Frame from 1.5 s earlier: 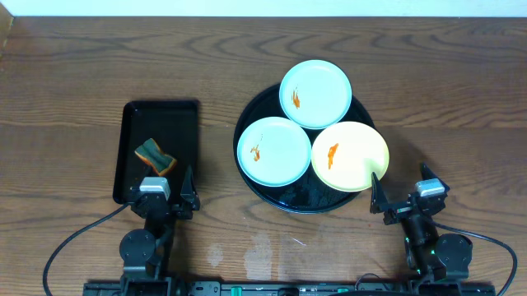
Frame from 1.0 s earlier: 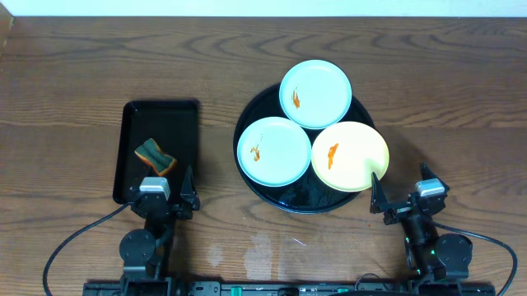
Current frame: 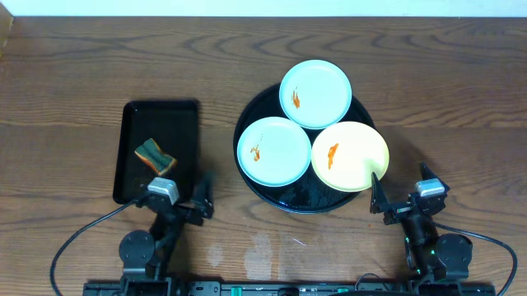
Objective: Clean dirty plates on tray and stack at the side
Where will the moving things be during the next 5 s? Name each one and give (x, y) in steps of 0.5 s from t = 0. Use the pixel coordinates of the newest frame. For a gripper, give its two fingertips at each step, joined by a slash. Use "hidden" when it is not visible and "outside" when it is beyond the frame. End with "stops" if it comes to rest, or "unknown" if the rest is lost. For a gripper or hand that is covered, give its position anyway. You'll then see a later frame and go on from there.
green and orange sponge: (156, 157) hidden hidden (156, 157) (156, 157) (156, 157) (156, 157) (156, 159) (157, 158) (151, 151) (129, 122)
robot's left gripper: (181, 167)/(212, 175) (187, 159)/(219, 178) (140, 145)/(178, 140) (120, 153)/(150, 131) (133, 163)/(159, 140) (144, 172)/(168, 152) (157, 171)/(170, 161) (156, 169)/(170, 160) (153, 162)/(165, 154) (155, 159)/(157, 158) (119, 116)/(120, 115)

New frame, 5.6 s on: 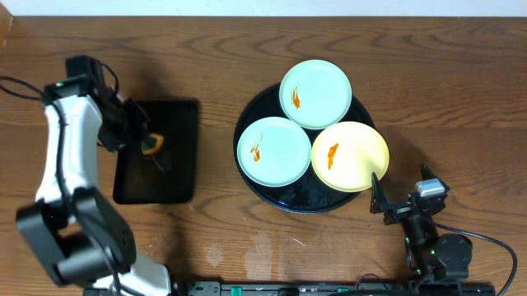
green and orange sponge: (145, 135) (133, 110) (152, 124) (149, 120) (147, 115) (146, 115) (141, 123) (141, 125) (143, 122) (145, 119) (117, 103)
robot's left gripper: (143, 134)/(145, 132) (132, 112)/(133, 111) (155, 125)/(156, 123) (157, 116)/(157, 114) (151, 116)/(151, 113) (152, 111)/(151, 109) (150, 139)/(151, 137) (125, 115)/(126, 113) (132, 128)/(134, 127) (143, 124)/(144, 122) (98, 93)/(100, 92)

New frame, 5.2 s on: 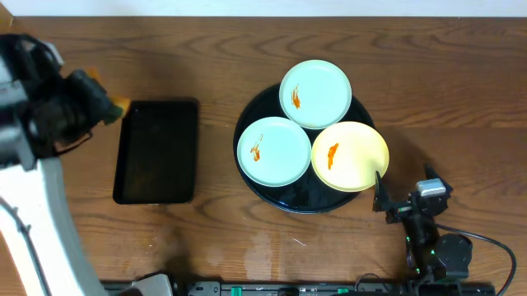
green and orange sponge: (106, 96) (119, 97) (132, 97) (137, 100) (132, 104) (132, 104) (133, 108) (133, 108) (133, 108) (135, 107) (140, 106)
robot's left gripper: (102, 99)/(104, 97) (150, 117)/(152, 116) (129, 101)/(131, 100) (132, 102)/(134, 101) (126, 104)/(128, 102) (126, 105)/(128, 103) (129, 109)/(131, 108) (128, 108)/(130, 107) (128, 108)/(130, 107) (129, 108)/(130, 107) (134, 107)/(136, 106)
robot's right gripper: (377, 172)/(422, 164) (378, 169)/(428, 153) (372, 175)/(419, 146) (357, 142)/(386, 121) (322, 110)/(363, 102) (301, 122)/(319, 119) (295, 139)/(310, 135) (295, 140)/(310, 135) (297, 141)/(309, 137) (303, 141)/(307, 140) (303, 142)/(303, 142)

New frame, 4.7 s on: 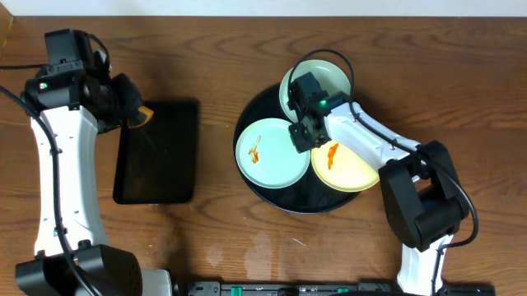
green and orange sponge: (136, 107) (143, 105) (148, 110) (177, 116) (206, 121) (232, 126) (246, 129) (260, 138) (264, 140) (268, 145) (268, 150)
robot's left gripper: (131, 106)/(133, 105) (140, 106)/(142, 105) (144, 111)/(146, 110) (159, 113)/(161, 111) (210, 123)/(212, 122) (229, 127)/(231, 126) (243, 128)/(245, 128) (262, 141)/(264, 140) (264, 140)/(265, 139) (269, 148)/(271, 148) (264, 153)/(265, 153)

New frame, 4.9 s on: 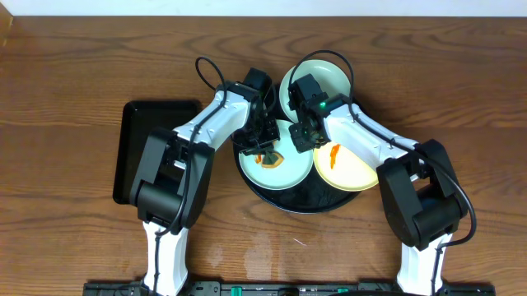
green and orange sponge: (268, 151) (270, 145) (273, 138) (266, 140) (250, 143) (259, 139) (273, 136) (248, 151) (216, 114) (167, 118) (138, 121)
light green plate: (276, 155) (275, 153) (274, 152) (274, 152) (273, 152) (273, 152) (273, 152) (273, 152) (272, 149) (288, 123) (287, 103)
robot's left gripper: (269, 152)/(270, 151) (247, 150)/(248, 149) (272, 135)/(273, 135) (268, 137)/(270, 137) (241, 145)/(243, 145) (267, 129)/(268, 128) (271, 135)/(272, 134) (241, 151)/(242, 151) (202, 110)/(204, 109) (133, 120)/(135, 119) (130, 121)/(132, 119)
robot's right gripper: (306, 140)/(306, 140) (306, 141)/(306, 141) (306, 141)/(306, 141) (306, 141)/(306, 141) (305, 141)/(305, 141) (305, 141)/(305, 141) (305, 141)/(305, 141) (305, 141)/(305, 141) (303, 131)/(303, 131) (314, 97)/(314, 97) (294, 85)/(294, 85)

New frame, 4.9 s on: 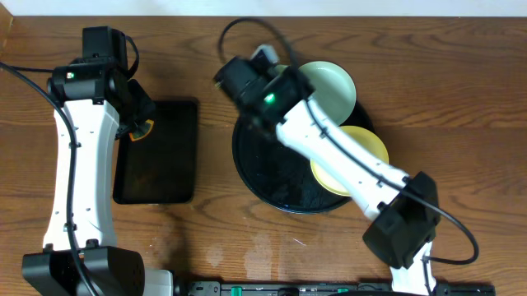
green and orange sponge: (138, 121) (139, 123) (139, 124) (139, 124) (139, 123) (139, 123) (139, 123) (139, 123) (140, 123) (169, 118) (228, 119)
light green plate: (288, 99) (284, 118) (315, 106) (385, 87) (410, 104) (408, 111) stops
light green plate: (319, 96) (319, 96) (319, 96) (319, 96) (319, 96) (319, 96) (319, 96) (318, 96) (298, 107) (278, 124) (276, 127)
robot's left gripper: (130, 121)/(132, 119) (132, 125)/(134, 124) (132, 125)/(134, 123) (132, 124)/(134, 123) (132, 123)/(134, 121) (132, 122)/(134, 121) (132, 122)/(134, 121) (132, 122)/(134, 121) (132, 122)/(134, 121) (169, 118)/(171, 117) (237, 116)/(239, 116)
robot's right gripper: (303, 81)/(303, 81) (292, 89)/(292, 89) (336, 92)/(336, 92) (441, 85)/(441, 85) (453, 112)/(454, 113) (403, 92)/(427, 104) (336, 86)/(370, 91) (340, 96)/(357, 99) (330, 107)/(330, 107) (311, 121)/(311, 121) (309, 124)/(309, 124)

